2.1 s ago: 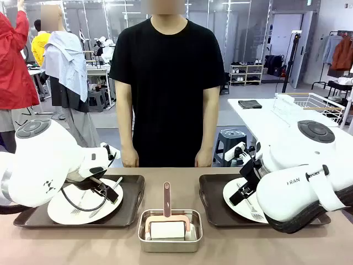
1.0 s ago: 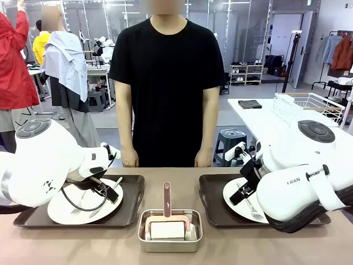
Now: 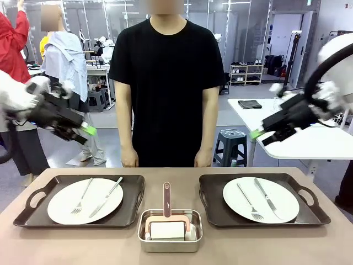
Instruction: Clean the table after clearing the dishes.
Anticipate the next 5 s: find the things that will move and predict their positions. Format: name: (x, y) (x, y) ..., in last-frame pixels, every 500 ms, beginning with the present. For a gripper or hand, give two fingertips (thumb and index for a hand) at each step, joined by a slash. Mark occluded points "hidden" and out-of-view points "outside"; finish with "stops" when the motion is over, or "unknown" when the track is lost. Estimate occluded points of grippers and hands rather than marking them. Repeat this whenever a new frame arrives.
dark brown tray: (82, 202) (82, 202) (82, 202) (82, 202) (82, 202) (83, 200) (102, 190) (169, 157) (227, 129) (250, 119) (258, 117)
white plate: (85, 201) (85, 201) (85, 201) (85, 201) (85, 201) (86, 200) (104, 189) (171, 157) (228, 128) (249, 118) (256, 116)
silver fork: (82, 197) (82, 197) (82, 197) (82, 197) (82, 197) (83, 196) (101, 186) (167, 155) (224, 129) (247, 118) (254, 116)
silver knife: (106, 198) (106, 198) (106, 198) (106, 198) (106, 198) (106, 197) (120, 188) (178, 155) (229, 126) (247, 116) (254, 114)
hand on the left: (137, 166)/(133, 172) (137, 166)/(133, 172) (137, 166)/(133, 172) (136, 166)/(132, 172) (112, 167)/(105, 171) (59, 174)/(48, 177) (78, 171)/(69, 173) (141, 151)/(135, 155) (200, 134)/(196, 138) (244, 126)/(238, 129) (254, 122)/(250, 127)
hand on the right: (195, 166)/(200, 172) (195, 166)/(200, 172) (195, 166)/(200, 172) (195, 166)/(199, 172) (176, 167)/(181, 174) (143, 172)/(150, 181) (151, 171)/(157, 175) (187, 141)/(193, 143) (218, 115)/(224, 115) (227, 109)/(231, 110) outside
robot's left gripper: (95, 135)/(87, 143) (37, 128)/(38, 145) outside outside outside stops
robot's right gripper: (262, 144)/(252, 137) (331, 154)/(323, 134) outside outside outside stops

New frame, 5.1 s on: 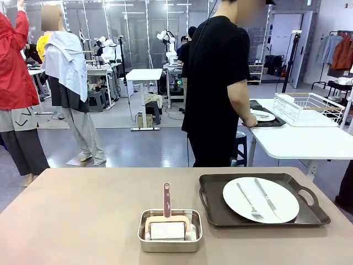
silver fork: (256, 116) (259, 115) (260, 115) (260, 115) (260, 113) (260, 101) (261, 89) (260, 79) (258, 73) (255, 78) (253, 86)
dark gray cloth: (250, 104) (250, 104) (250, 104) (250, 104) (251, 102) (255, 96) (259, 89) (261, 82) (258, 76) (256, 81) (254, 89)
hand on the left: (256, 121)/(252, 126) (258, 120)/(254, 125) (257, 115)/(253, 120) (259, 112)/(257, 116) (258, 113)/(257, 116) (258, 102)/(257, 106) (258, 91)/(257, 96) (259, 82)/(258, 88) (260, 79)/(259, 84) (257, 81)/(256, 87) (253, 84)/(252, 91)
hand on the right: outside outside (244, 100)/(243, 103) (244, 103)/(246, 105) (244, 100)/(246, 103) (248, 93)/(251, 97) (253, 86)/(256, 91) (255, 79)/(258, 84) (253, 73)/(256, 78) (251, 78)/(255, 83) (249, 87)/(253, 91)
robot's left gripper: outside (57, 99)/(58, 106) (113, 153)/(116, 144) (112, 152)/(115, 144) (129, 162)/(133, 152) (164, 172)/(166, 162) (170, 181)/(171, 173) (167, 190)/(168, 184) (167, 199)/(168, 193) (166, 204)/(167, 200) (169, 205)/(170, 203)

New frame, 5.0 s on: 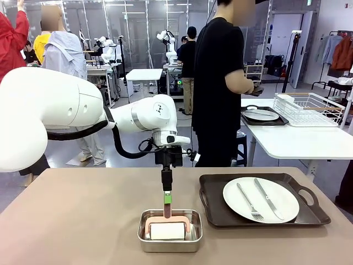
pink lint roller: (167, 219) (167, 218) (164, 184) (126, 161) (118, 168) (117, 171) (117, 177) (120, 186) (114, 189) (108, 192) (86, 191)
silver fork: (253, 86) (278, 83) (285, 95) (286, 100) stops
silver knife: (260, 113) (260, 113) (260, 113) (260, 113) (260, 113) (260, 113) (259, 103) (258, 87) (256, 86) (254, 85) (269, 79)
dark gray cloth: (254, 89) (248, 89) (246, 90) hidden hidden hidden hidden (255, 88) (254, 88) (253, 88) (250, 87)
hand on the left: (253, 84)/(252, 91) (279, 84)/(278, 89) (288, 91)/(287, 96) (280, 102)/(277, 108) (259, 109)/(257, 113) (255, 111)/(252, 114) (257, 102)/(254, 106) (259, 86)/(256, 91) (257, 85)/(254, 91) (254, 84)/(252, 90) (268, 80)/(267, 85)
robot's left gripper: (169, 205)/(170, 203) (168, 205)/(168, 204) (167, 182)/(166, 182) (120, 140)/(117, 140) (112, 161)/(108, 163) (108, 157)/(104, 158) (115, 169)/(110, 171) (113, 175)/(109, 178) (110, 181)/(105, 183) (99, 182)/(95, 185) (79, 181)/(76, 184)

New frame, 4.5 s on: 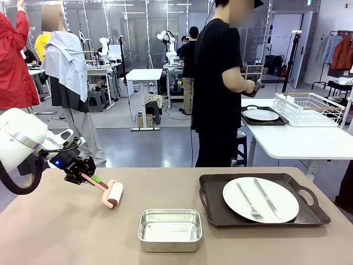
pink lint roller: (108, 192) (86, 191) (64, 190) (52, 184) (44, 166) (37, 152) (40, 156) (77, 160) (132, 184) (152, 204) (168, 209)
white plate: (261, 115) (261, 115) (261, 115) (261, 115) (261, 115) (261, 114) (258, 110) (257, 103) (263, 103) (261, 98) (263, 98)
silver knife: (254, 85) (269, 79) (283, 72) (288, 87) (287, 98) stops
dark gray cloth: (253, 88) (250, 87) (247, 87) (247, 92) (249, 91) (251, 91) (252, 94) (254, 98) (256, 98) (256, 94) (257, 91)
hand on the left: (254, 84)/(252, 90) (268, 80)/(267, 85) (282, 75)/(281, 80) (291, 84)/(292, 89) (284, 101)/(284, 106) (271, 115)/(268, 119) (264, 110)/(261, 116) (258, 102)/(254, 107) (260, 103)/(256, 108) (257, 96)/(254, 102) (256, 97)/(252, 103)
hand on the right: (248, 83)/(251, 91) outside outside outside outside outside outside (251, 93)/(255, 97) (249, 91)/(254, 95) (251, 89)/(257, 92) (248, 85)/(253, 89)
robot's left gripper: (99, 182)/(95, 185) (79, 181)/(76, 184) (55, 179)/(51, 181) (43, 177)/(39, 179) (33, 151)/(28, 153) (29, 141)/(25, 142) (29, 143)/(24, 144) (68, 142)/(64, 142) (131, 167)/(132, 164) (147, 191)/(150, 187) (173, 196)/(174, 192)

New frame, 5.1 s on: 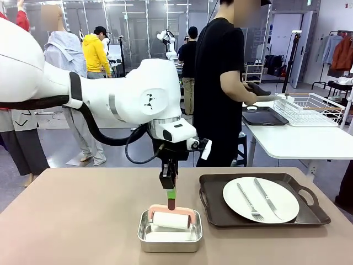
white plate: (264, 98) (283, 88) (303, 78) (319, 82) (318, 98) (321, 99) stops
dark gray cloth: (258, 90) (254, 92) (250, 94) (247, 94) (246, 93) hidden hidden (250, 103) stops
hand on the left: (256, 97)/(252, 103) (279, 85)/(275, 92) (301, 74)/(298, 80) (320, 75)/(324, 79) (324, 87)/(329, 90) (293, 109)/(295, 113) (257, 123)/(261, 125) (227, 134)/(232, 136) (224, 135)/(229, 136) (214, 134)/(215, 137) (182, 138)/(178, 142)
hand on the right: (247, 84)/(252, 88) (246, 86)/(250, 90) (245, 88)/(249, 92) outside outside outside outside (247, 103)/(252, 103) outside outside (215, 131)/(217, 135)
robot's left gripper: (173, 197)/(175, 193) (174, 202)/(174, 198) (172, 203)/(173, 188) (172, 196)/(173, 180) (172, 194)/(173, 178) (173, 194)/(173, 178) (125, 124)/(118, 125) (23, 128)/(15, 144) outside outside outside

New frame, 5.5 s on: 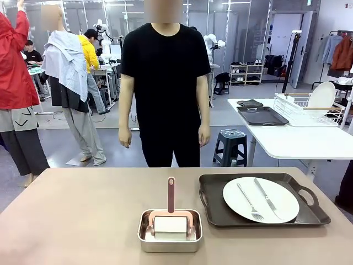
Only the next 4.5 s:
dark brown tray: (262, 200) (262, 200) (262, 200) (250, 192) (231, 178) (225, 152) (224, 122) (237, 110) (252, 112) (260, 114)
white plate: (261, 200) (261, 200) (261, 200) (250, 191) (232, 176) (228, 150) (226, 121) (239, 109) (250, 111) (258, 113)
silver fork: (250, 202) (250, 202) (250, 202) (241, 194) (226, 180) (224, 153) (225, 123) (238, 110) (250, 112) (258, 114)
silver knife: (268, 199) (268, 199) (268, 199) (257, 190) (239, 175) (232, 148) (228, 119) (239, 107) (250, 109) (257, 112)
hand on the left: (130, 144)/(127, 148) (150, 155)/(148, 160) (180, 168)/(177, 175) (191, 170)/(188, 178) (180, 164)/(178, 172) (188, 146)/(185, 153) (201, 126)/(196, 130) (219, 112)/(214, 116) (243, 115)/(238, 119) (255, 118)/(250, 123)
hand on the right: (200, 142)/(201, 147) (216, 155)/(218, 159) (262, 172)/(270, 173) (271, 171)/(281, 170) (247, 156)/(257, 157) (230, 134)/(237, 135) (213, 111)/(219, 110) (222, 101)/(227, 101) outside outside
robot's right gripper: outside outside outside outside outside outside (320, 138)/(310, 121) (228, 130)/(215, 127) (203, 152)/(193, 163) (203, 152)/(193, 163)

